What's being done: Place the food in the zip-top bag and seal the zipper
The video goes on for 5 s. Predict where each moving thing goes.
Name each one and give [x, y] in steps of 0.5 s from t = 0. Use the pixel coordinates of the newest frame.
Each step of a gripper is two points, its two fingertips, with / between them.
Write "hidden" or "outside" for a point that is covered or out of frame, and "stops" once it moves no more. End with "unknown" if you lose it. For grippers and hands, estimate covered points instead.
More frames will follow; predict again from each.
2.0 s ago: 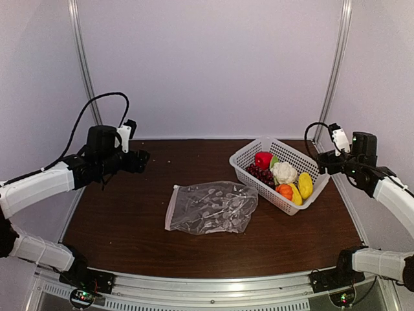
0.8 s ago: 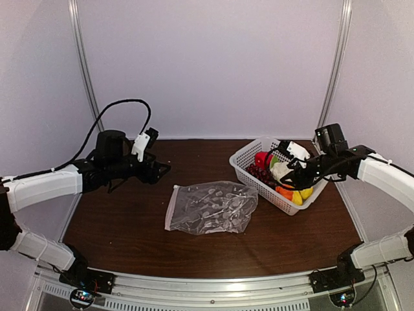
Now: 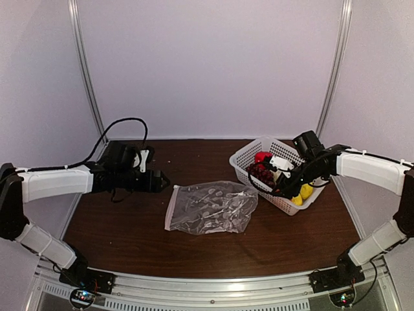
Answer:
clear zip-top bag: [211, 207] [211, 207] [213, 208] [210, 207] [216, 208] [203, 191] [183, 190] [188, 186] [203, 205] [215, 230] [212, 230]
robot's left gripper: [154, 183]/[170, 183] [160, 207]/[172, 204] [198, 206]/[208, 210] [152, 189]/[170, 192] [170, 209]/[181, 207] [183, 192]/[183, 192] [162, 175]/[162, 175] [165, 162]/[165, 162] [135, 154]/[149, 141] [153, 171]/[162, 193] [180, 210]/[181, 230]
robot's right gripper: [271, 194]/[277, 184] [278, 197]/[284, 184] [277, 196]/[281, 181] [259, 206]/[259, 188] [223, 219]/[222, 202] [216, 228]/[214, 207] [195, 221]/[194, 188] [175, 200]/[179, 178] [200, 192]/[200, 192] [221, 220]/[221, 220] [217, 219]/[217, 219]

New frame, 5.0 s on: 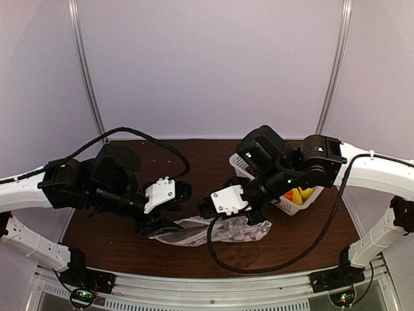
clear zip-top bag: [212, 230] [208, 220] [160, 156] [191, 188] [187, 176] [188, 174] [190, 173] [196, 172] [206, 170] [199, 170] [198, 178]
white cauliflower with green leaves: hidden hidden [283, 172] [283, 172] [284, 172] [285, 171] [283, 151] [255, 161] [233, 168] [231, 172] [225, 165]
robot's left gripper: [180, 210]/[182, 229] [177, 205]/[177, 205] [145, 150]/[145, 150] [196, 191]/[196, 191] [190, 175]/[190, 175] [190, 173]/[190, 173] [190, 173]/[190, 173] [198, 173]/[198, 173] [219, 164]/[219, 164] [213, 158]/[213, 158] [223, 172]/[223, 172]
robot's right gripper: [217, 219]/[217, 219] [221, 213]/[217, 202] [268, 145]/[277, 134] [279, 164]/[290, 154] [279, 173]/[295, 163] [277, 175]/[289, 168] [288, 147]/[298, 140] [261, 170]/[262, 158] [235, 175]/[234, 165] [235, 177]/[239, 170] [224, 168]/[233, 160]

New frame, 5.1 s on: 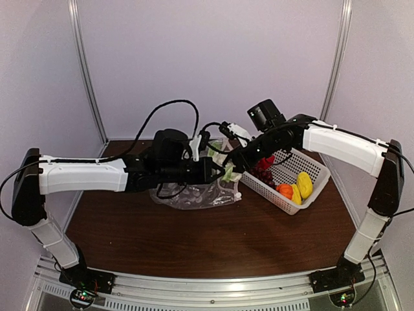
clear zip-top bag: [199, 179] [198, 185] [192, 194] [193, 192] [192, 190] [193, 183] [205, 155] [201, 158] [194, 168] [198, 174] [197, 174]
white cauliflower with green leaves: [224, 163] [222, 171] [208, 205] [208, 203] [207, 200] [205, 195] [196, 184] [192, 186] [173, 185] stops
robot's left gripper: [224, 172]/[224, 172] [224, 169]/[224, 169] [212, 172]/[212, 172] [209, 171]/[209, 171] [205, 169]/[205, 169] [203, 169]/[203, 169] [196, 143]/[196, 143] [180, 119]/[180, 119] [196, 159]/[196, 159] [207, 160]/[207, 160] [204, 160]/[204, 160]
robot's right gripper: [223, 168]/[233, 161] [220, 171]/[236, 157] [249, 158]/[262, 147] [237, 188]/[246, 180] [231, 195]/[235, 191] [226, 178]/[226, 178] [227, 140]/[227, 140] [225, 134]/[228, 132] [284, 137]/[297, 132] [277, 164]/[289, 159] [262, 156]/[277, 150]

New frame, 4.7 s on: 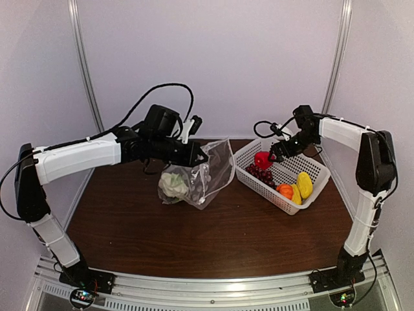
white cauliflower with green leaves: [173, 185] [173, 185] [173, 185] [174, 186] [174, 187] [176, 187] [185, 193] stops
red bell pepper: [264, 160] [264, 160] [263, 161] [267, 149] [254, 151] [232, 164] [230, 161] [214, 183] [205, 188] stops
robot's left gripper: [207, 159]/[207, 159] [201, 160]/[201, 160] [201, 159]/[201, 159] [205, 162]/[205, 162] [213, 159]/[213, 159] [218, 154]/[218, 154] [221, 153]/[221, 153] [220, 149]/[220, 149] [207, 143]/[207, 143] [197, 144]/[197, 144] [198, 148]/[198, 148]
robot's right gripper: [269, 160]/[283, 154] [259, 158]/[274, 153] [258, 166]/[271, 161] [269, 149]/[283, 143] [247, 158]/[253, 146] [226, 173]/[230, 161] [225, 171]/[231, 155] [226, 159]/[235, 137] [260, 125]/[273, 112] [265, 167]/[277, 159] [260, 177]/[271, 171]

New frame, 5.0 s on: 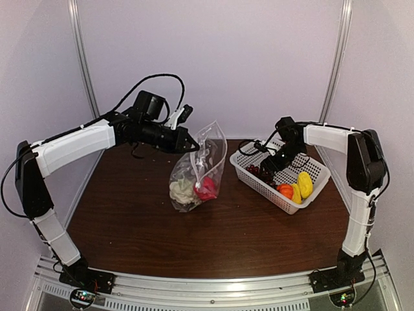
bunch of dark red grapes: [261, 176] [261, 176] [263, 175] [267, 170] [276, 174] [281, 175] [282, 175] [281, 161] [270, 136] [249, 126] [231, 140]
robot's right gripper: [260, 177]/[270, 171] [260, 178]/[266, 174] [266, 167]/[267, 166] [272, 154]/[273, 154] [270, 169]/[279, 164] [275, 170]/[287, 166] [278, 174]/[285, 172] [280, 160]/[282, 160] [275, 126]/[275, 126] [249, 107]/[250, 107] [226, 130]/[227, 129]

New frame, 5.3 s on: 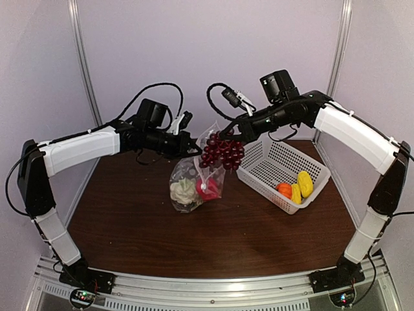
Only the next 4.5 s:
clear zip-top bag: [201, 170] [200, 170] [199, 171] [199, 173] [199, 175] [199, 174] [198, 174] [198, 167] [197, 158] [193, 167]
white cauliflower with green leaves: [184, 191] [184, 191] [184, 190] [183, 189] [183, 189] [182, 188] [182, 188] [186, 188] [195, 189] [182, 192]
red bell pepper: [208, 189] [208, 188] [209, 187] [209, 189] [208, 191] [206, 195] [206, 194] [207, 186] [209, 175] [201, 180]
bunch of dark red grapes: [223, 151] [220, 150] [217, 158] [217, 165] [213, 169] [212, 175] [211, 174] [207, 170] [203, 174] [200, 181]
robot's left gripper: [201, 153]/[201, 153] [201, 151]/[201, 151] [201, 149]/[201, 149] [200, 145]/[200, 145] [200, 149]/[200, 149] [199, 148]/[199, 148] [199, 148]/[199, 148] [189, 137]/[189, 137] [173, 124]/[173, 124] [188, 145]/[188, 145]
robot's right gripper: [222, 136]/[223, 136] [218, 128]/[219, 127] [211, 144]/[212, 143] [213, 143]/[214, 142] [207, 133]/[218, 127] [235, 166]/[245, 160] [223, 175]/[229, 172] [218, 141]/[218, 140] [216, 131]/[216, 131] [223, 142]/[229, 139]

